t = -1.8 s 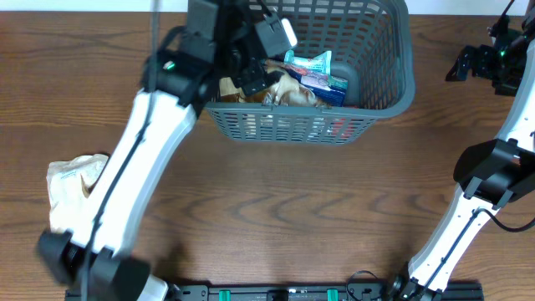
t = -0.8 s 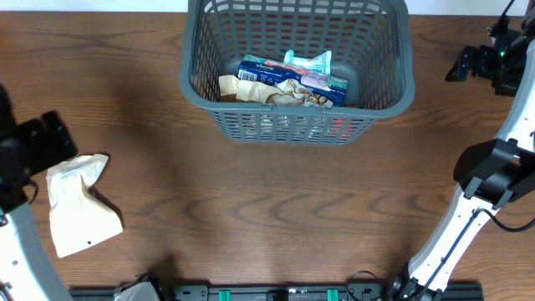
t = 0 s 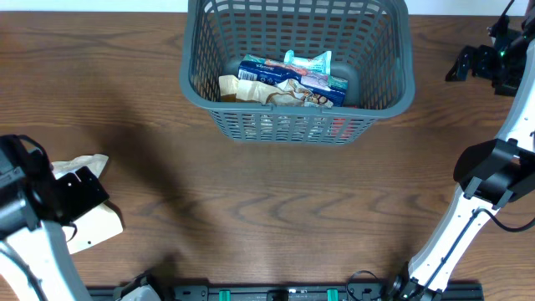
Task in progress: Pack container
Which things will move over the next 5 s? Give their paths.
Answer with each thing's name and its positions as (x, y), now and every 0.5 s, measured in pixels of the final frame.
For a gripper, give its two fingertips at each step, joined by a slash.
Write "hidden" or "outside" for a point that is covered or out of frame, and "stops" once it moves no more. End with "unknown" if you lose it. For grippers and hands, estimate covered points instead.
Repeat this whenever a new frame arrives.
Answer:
cream paper pouch: (81, 205) (81, 205) (81, 205) (81, 205) (81, 205) (88, 198) (89, 197) (97, 146) (111, 84) (194, 36) (273, 25)
robot's left gripper: (46, 221)/(94, 191) (62, 216)/(104, 194) (58, 203)/(102, 189) (45, 200)/(89, 186) (64, 205)/(104, 192) (81, 200)/(96, 193) (92, 196)/(97, 193) (91, 149)/(96, 147) (109, 82)/(115, 82) (180, 10)/(186, 15) (271, 5)/(273, 11)

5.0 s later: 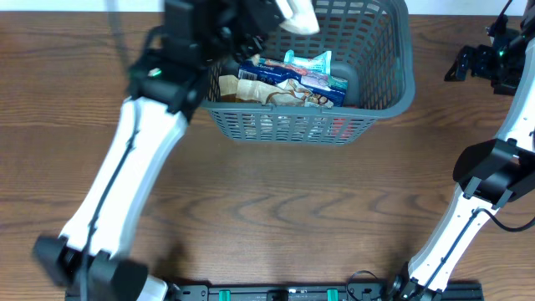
cream paper pouch: (273, 25) (294, 50) (300, 64) (305, 79) stops
robot's left gripper: (271, 5)/(273, 11) (285, 48)/(287, 52) (279, 60)/(288, 81) (266, 28)/(284, 59) (146, 16)/(188, 37) (78, 77)/(126, 82) (100, 133)/(143, 136) (117, 167)/(159, 172) (114, 180)/(159, 185) (111, 180)/(164, 186) (111, 180)/(164, 186)
robot's right gripper: (452, 79)/(493, 90) (452, 79)/(493, 90) (451, 79)/(492, 90) (451, 78)/(492, 90) (451, 67)/(491, 79) (481, 22)/outside (452, 54)/(507, 59) (416, 127)/(467, 133) (400, 172)/(450, 176) (399, 177)/(448, 181) (399, 177)/(448, 181)

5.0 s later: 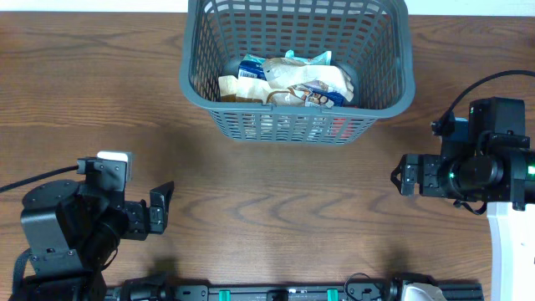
robot's left gripper: (111, 180)/(164, 186) (111, 180)/(164, 186) (111, 179)/(164, 185) (111, 179)/(164, 185) (111, 179)/(164, 185) (111, 179)/(164, 185) (111, 179)/(164, 185) (111, 179)/(164, 185) (108, 182)/(162, 188) (125, 170)/(179, 184) (127, 156)/(178, 161)
robot's right gripper: (399, 177)/(448, 181) (410, 176)/(463, 179) (392, 167)/(441, 166) (376, 166)/(421, 162) (372, 168)/(416, 163) (367, 171)/(412, 165) (374, 169)/(420, 166) stops

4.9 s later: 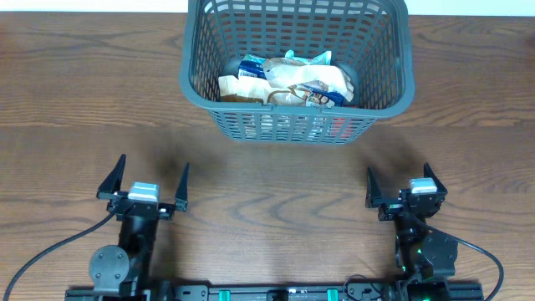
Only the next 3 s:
robot's left gripper: (126, 155)/(178, 162) (137, 164)/(184, 170) (145, 168)/(190, 174) (140, 168)/(186, 172) stops

